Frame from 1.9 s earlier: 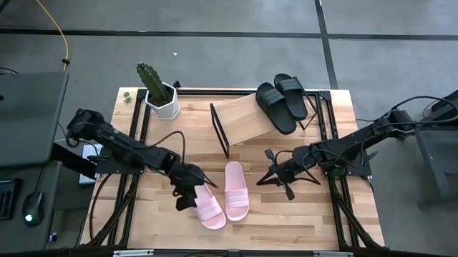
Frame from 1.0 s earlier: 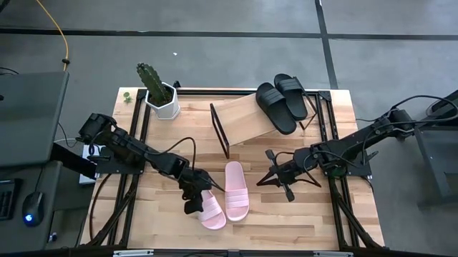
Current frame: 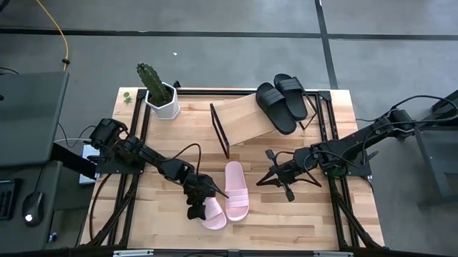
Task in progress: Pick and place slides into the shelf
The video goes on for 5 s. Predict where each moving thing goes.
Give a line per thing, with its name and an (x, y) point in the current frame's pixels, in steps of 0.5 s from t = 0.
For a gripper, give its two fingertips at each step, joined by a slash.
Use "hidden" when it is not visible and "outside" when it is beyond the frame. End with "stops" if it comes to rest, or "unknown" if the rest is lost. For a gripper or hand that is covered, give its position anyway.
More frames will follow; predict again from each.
pink slide sandal: (207, 202) (208, 202) (208, 203) (208, 204) (208, 206) (212, 209) (219, 208) (228, 200) (237, 189) (240, 180) (241, 171)
robot's left gripper: (205, 213)/(205, 220) (207, 213)/(206, 220) (206, 216)/(206, 217) (206, 217)/(206, 217) (205, 218)/(205, 218) (210, 221)/(210, 221) (218, 223)/(218, 223) (227, 211)/(227, 211) (236, 200)/(236, 200) (239, 187)/(239, 187) (240, 177)/(240, 177)
robot's right gripper: (256, 185)/(256, 185) (256, 185)/(256, 185) (256, 185)/(256, 185) (255, 183)/(255, 183) (255, 183)/(255, 183) (255, 181)/(255, 181) (255, 180)/(255, 180) (258, 177)/(258, 177) (264, 176)/(264, 176) (271, 178)/(271, 174) (273, 181)/(273, 173)

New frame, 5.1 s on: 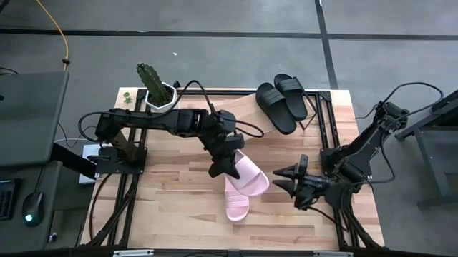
pink slide sandal: (241, 169) (239, 174) (237, 185) (238, 184) (239, 183) (240, 182) (240, 182) (242, 177) (244, 170) (246, 162) (250, 148)
robot's left gripper: (239, 178)/(239, 178) (236, 182)/(236, 183) (233, 192)/(233, 193) (235, 192)/(235, 192) (236, 191)/(236, 191) (237, 191)/(237, 191) (236, 191)/(236, 192) (240, 185)/(238, 191) (246, 162)/(244, 171) (246, 146)/(244, 154) (239, 163)/(233, 172)
robot's right gripper: (273, 181)/(273, 173) (267, 190)/(267, 183) (263, 196)/(263, 189) (259, 200)/(259, 193) (259, 204)/(259, 196) (258, 202)/(258, 199) (258, 201)/(258, 200) (258, 199)/(258, 199) (259, 190)/(259, 189) (261, 187)/(261, 186) (263, 170)/(263, 169)

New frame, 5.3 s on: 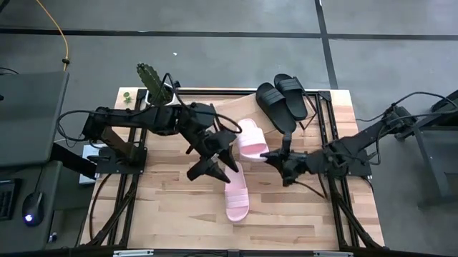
pink slide sandal: (252, 140) (253, 126) (253, 111) (254, 105) (255, 106) (256, 109) (257, 112) stops
robot's left gripper: (238, 173)/(230, 182) (234, 182)/(225, 192) stops
robot's right gripper: (260, 158)/(260, 157) (260, 137)/(260, 136) (262, 122)/(262, 121) (264, 115)/(264, 114) (266, 117)/(266, 116) (268, 122)/(268, 121) (270, 130)/(270, 129) (271, 133)/(271, 132) (268, 136)/(267, 135) (270, 139)/(269, 134) (270, 140)/(268, 132)

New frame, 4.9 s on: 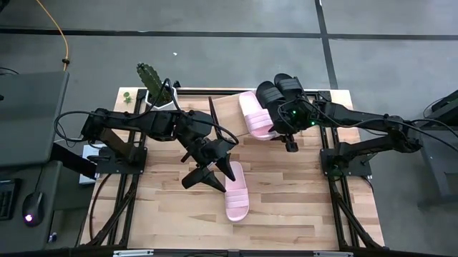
robot's left gripper: (234, 182)/(225, 192) (234, 182)/(225, 192) (234, 182)/(225, 192) (230, 179)/(223, 189) (226, 173)/(221, 184) (222, 176)/(219, 186) (223, 178)/(220, 188) (225, 179)/(223, 188) (226, 173)/(225, 181) (228, 185)/(227, 193) (231, 188)/(230, 195)
robot's right gripper: (270, 139)/(269, 132) (272, 141)/(270, 130) (272, 141)/(270, 129) (272, 145)/(268, 132) (269, 161)/(264, 147) (266, 173)/(261, 158) (266, 188)/(260, 172) (268, 195)/(263, 179) stops

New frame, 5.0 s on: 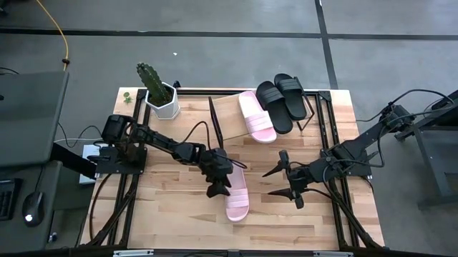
pink slide sandal: (236, 191) (236, 192) (237, 192) (237, 192) (236, 193) (235, 193) (239, 195) (245, 196) (251, 188) (253, 177) (253, 160)
robot's left gripper: (231, 188)/(230, 195) (231, 194)/(229, 202) (231, 194)/(230, 201) (233, 196)/(232, 204) (234, 199)/(233, 202) (234, 200)/(233, 200) (235, 202)/(235, 202) (243, 203)/(242, 203) (248, 199)/(248, 199) (251, 184)/(251, 185) (251, 172)/(250, 172)
robot's right gripper: (268, 194)/(263, 178) (268, 193)/(263, 177) (268, 193)/(262, 177) (268, 193)/(262, 177) (268, 193)/(262, 177) (267, 191)/(262, 175) (266, 187)/(262, 171) (267, 187)/(263, 171) (275, 187)/(274, 171) stops

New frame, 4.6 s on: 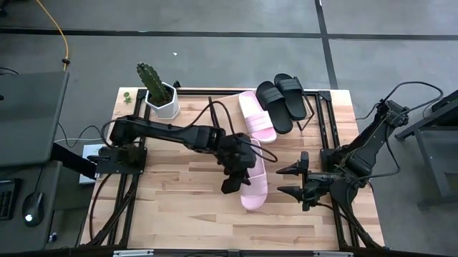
pink slide sandal: (253, 174) (253, 157) (253, 153) (253, 151) (253, 151) (253, 151) (252, 151) (252, 151) (251, 151) (249, 152) (245, 154)
robot's left gripper: (251, 183)/(251, 183) (250, 167)/(250, 168) (251, 155)/(251, 156) (249, 158)/(249, 158) (250, 157)/(250, 157) (250, 157)/(250, 157) (250, 157)/(250, 158) (251, 157)/(251, 157) (251, 155)/(251, 156) (255, 142)/(254, 150) (259, 121)/(258, 130)
robot's right gripper: (277, 188)/(276, 173) (276, 186)/(276, 173) (275, 180)/(278, 169) (271, 180)/(274, 172) (267, 178)/(270, 170) (266, 174)/(268, 169) (264, 176)/(265, 172) (261, 176)/(262, 172) (262, 174)/(262, 173) stops

